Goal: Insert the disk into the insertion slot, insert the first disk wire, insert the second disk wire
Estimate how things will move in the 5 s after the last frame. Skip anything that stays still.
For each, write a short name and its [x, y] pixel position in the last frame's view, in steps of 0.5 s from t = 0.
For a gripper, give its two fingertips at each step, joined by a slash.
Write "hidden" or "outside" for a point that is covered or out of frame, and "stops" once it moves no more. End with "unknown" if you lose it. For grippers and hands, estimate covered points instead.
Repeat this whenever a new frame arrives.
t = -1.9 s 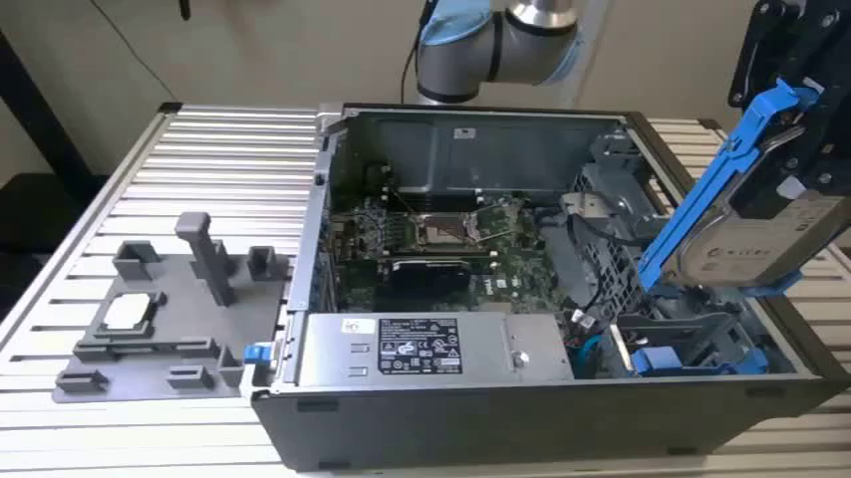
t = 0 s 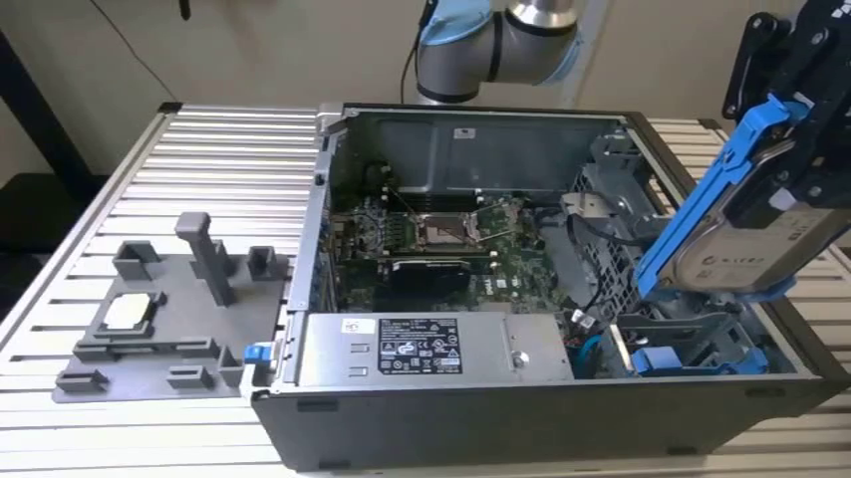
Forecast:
hard disk in blue caddy: [758, 218] [758, 226] [757, 234] [757, 240] [752, 247] [747, 253] [742, 259] [737, 266] [733, 270] [729, 274] [726, 278]
gripper: [724, 200]/[744, 226] [725, 207]/[744, 232] [725, 214]/[745, 240] [724, 222]/[744, 248] [723, 229]/[742, 255] [719, 237]/[738, 262] [713, 243]/[731, 269] [708, 248]/[724, 274] [703, 251]/[719, 277] [701, 256]/[717, 281] [699, 261]/[714, 286]

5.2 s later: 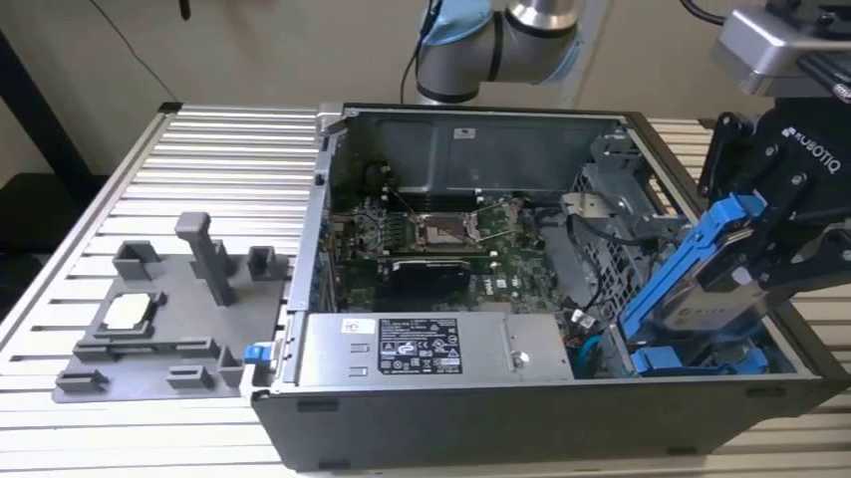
hard disk in blue caddy: [725, 280] [722, 284] [719, 288] [716, 292] [712, 297] [707, 302] [705, 304] [693, 322] [682, 340] stops
gripper: [698, 263]/[713, 288] [695, 267]/[710, 293] [692, 271]/[706, 297] [687, 277]/[701, 303] [682, 284]/[695, 309] [677, 289]/[691, 314] [676, 291]/[689, 316] [675, 289]/[690, 318] [676, 279]/[697, 319] [677, 277]/[699, 317] [683, 278]/[706, 318]

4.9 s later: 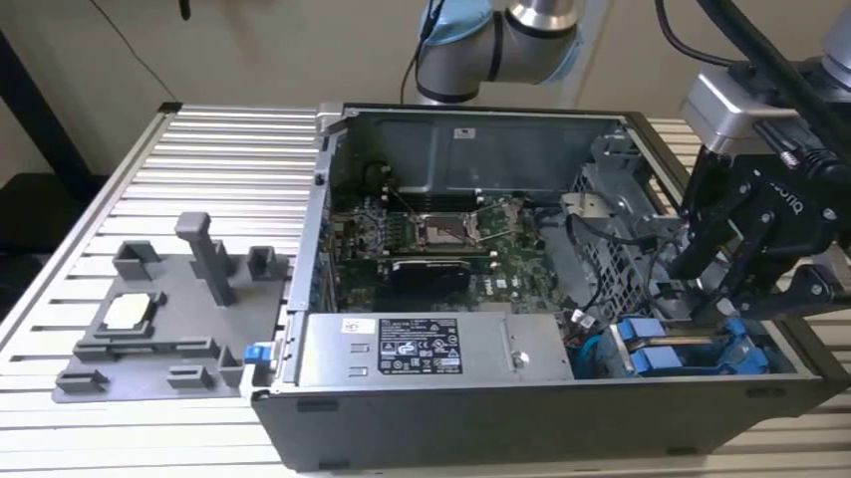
gripper: [681, 277]/[703, 318] [692, 278]/[715, 318] [695, 277]/[718, 316] [692, 268]/[715, 306] [696, 264]/[719, 301] [702, 261]/[725, 299] [707, 259]/[730, 295] [711, 256]/[735, 292] [716, 254]/[740, 289] [721, 251]/[745, 287] [725, 249]/[750, 284]

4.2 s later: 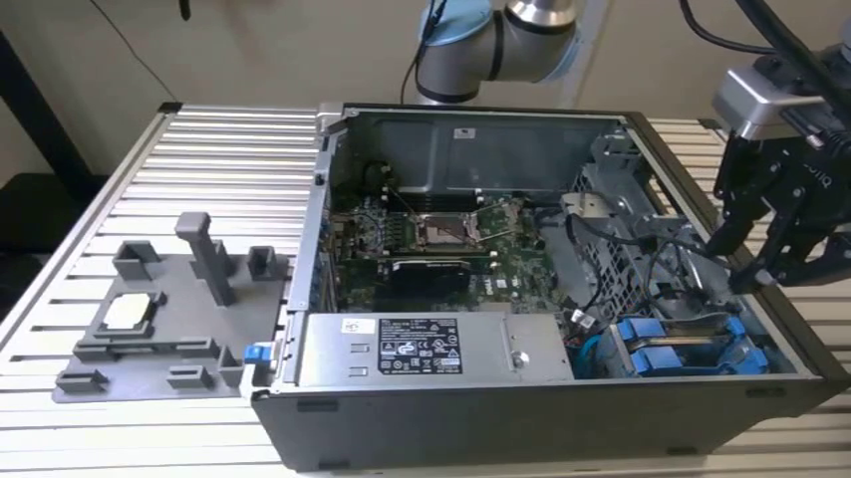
gripper: [718, 253]/[742, 288] [722, 250]/[747, 285] [727, 249]/[752, 284] [732, 248]/[757, 283] [736, 248]/[762, 282] [739, 247]/[765, 280] [739, 246]/[765, 280] [738, 246]/[765, 280] [734, 248]/[763, 281] [730, 252]/[763, 285] [729, 255]/[763, 287]

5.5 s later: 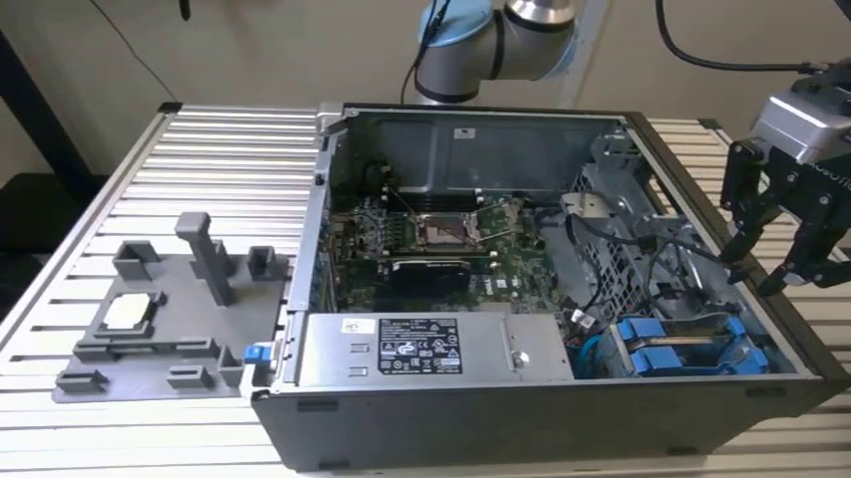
black disk cable: [686, 247] [686, 247] [687, 247] [689, 247] [689, 247] [688, 247] [684, 251] [679, 255] [676, 259] stops
gripper: [730, 259]/[765, 291] [734, 264]/[760, 288] [734, 264]/[759, 287] [740, 271]/[751, 281] [741, 272]/[750, 280] [741, 272]/[749, 280] [735, 277]/[744, 285] [731, 284]/[740, 293] [728, 291]/[737, 300] [726, 296]/[735, 305] [724, 297]/[732, 306]

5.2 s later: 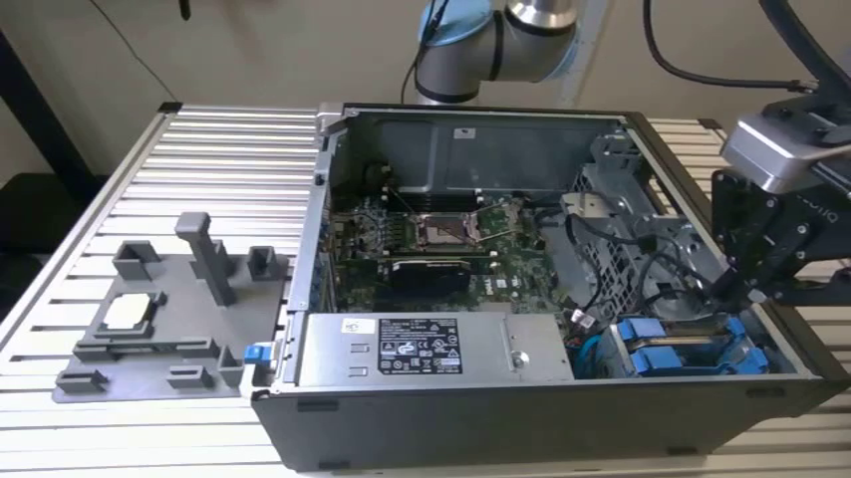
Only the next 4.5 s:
gripper: [723, 296]/[731, 305] [720, 294]/[727, 303] [718, 291]/[725, 300] [717, 290]/[724, 300] [716, 290]/[723, 300] [715, 291]/[721, 300] [713, 293]/[720, 303] [713, 295]/[719, 304] stops

